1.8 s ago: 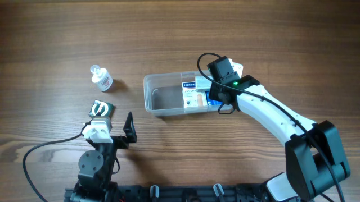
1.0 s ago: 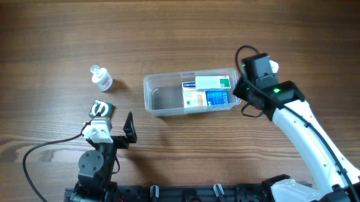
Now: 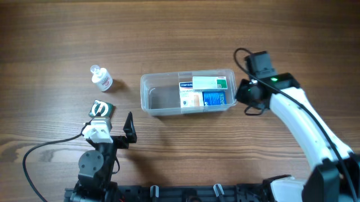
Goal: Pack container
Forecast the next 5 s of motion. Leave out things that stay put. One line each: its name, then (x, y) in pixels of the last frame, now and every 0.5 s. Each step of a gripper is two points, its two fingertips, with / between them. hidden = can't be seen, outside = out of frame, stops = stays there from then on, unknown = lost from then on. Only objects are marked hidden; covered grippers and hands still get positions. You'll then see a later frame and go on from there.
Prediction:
robot's left gripper: (100, 113)/(129, 113) (100, 113)/(129, 113) (100, 113)/(129, 113) (109, 115)/(136, 116) (63, 87)/(103, 82) (54, 96)/(94, 87) (62, 109)/(89, 88) (76, 112)/(104, 100) (80, 110)/(107, 100) (78, 76)/(102, 66) (80, 67)/(102, 59)
robot's right gripper: (245, 94)/(252, 98) (271, 82)/(296, 97) stops

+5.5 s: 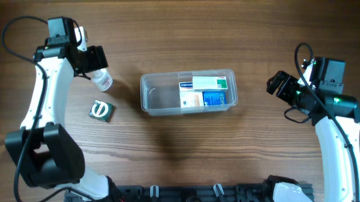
small white bottle: (102, 79) (102, 79) (104, 78) (108, 76) (113, 76) (133, 78) (153, 81) (167, 83) stops
robot's left gripper: (84, 67)/(105, 61) (88, 69)/(104, 65) (94, 72)/(102, 70) (95, 72)/(100, 70) (107, 66)/(113, 66) (150, 73)/(156, 75) (160, 77)/(166, 79) (167, 74)/(172, 76) (169, 72)/(174, 73) (160, 72)/(180, 78) (108, 78)/(139, 76)

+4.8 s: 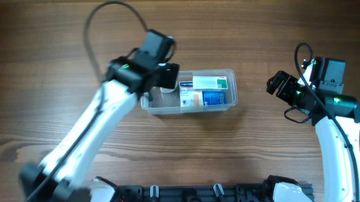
dark green box with white ring: hidden (102, 111) (102, 111) (102, 111) (99, 112) (96, 113) (93, 115) (91, 115) (91, 115) (92, 115) hidden
robot's left gripper: (145, 69)/(169, 74) (62, 102)/(92, 85) (79, 116)/(103, 101) (84, 120)/(109, 110) (87, 117)/(112, 111) (85, 117)/(108, 112) (83, 116)/(108, 110) (76, 119)/(101, 111) (80, 117)/(102, 110) (85, 118)/(102, 112) (93, 110)/(108, 105)

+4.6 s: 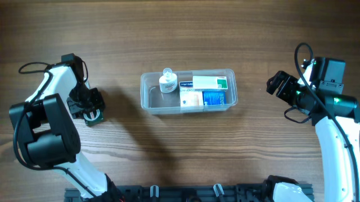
dark green box with white ring: (93, 115) hidden hidden (164, 98) (170, 97) (170, 100) (170, 99) (170, 99) hidden hidden hidden
robot's left gripper: (86, 118)/(102, 111) (94, 102)/(110, 97) (129, 91)/(148, 90) (155, 95)/(173, 94) (162, 94)/(179, 92) (157, 96)/(182, 94) (155, 98)/(180, 96) (166, 103)/(166, 103) (166, 102)/(166, 102) (171, 93)/(171, 93) (167, 98)/(167, 98)

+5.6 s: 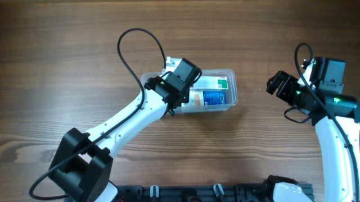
robot's left gripper: (174, 89)/(174, 89) (182, 96)/(182, 96) (181, 94)/(181, 94) (153, 89)/(153, 89) (149, 99)/(149, 99) (156, 98)/(156, 98) (157, 97)/(157, 97) (156, 95)/(156, 95) (157, 90)/(157, 90) (156, 88)/(157, 87) (137, 83)/(153, 69)

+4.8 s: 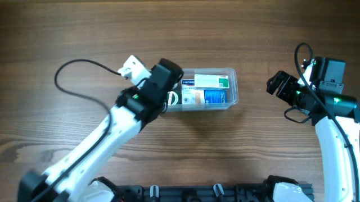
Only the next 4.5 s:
robot's left gripper: (149, 81)/(159, 70) (95, 97)/(117, 76) (60, 123)/(91, 103) (58, 122)/(93, 105) (58, 122)/(93, 106) (61, 116)/(93, 99) (90, 120)/(117, 112) (96, 125)/(121, 118) stops

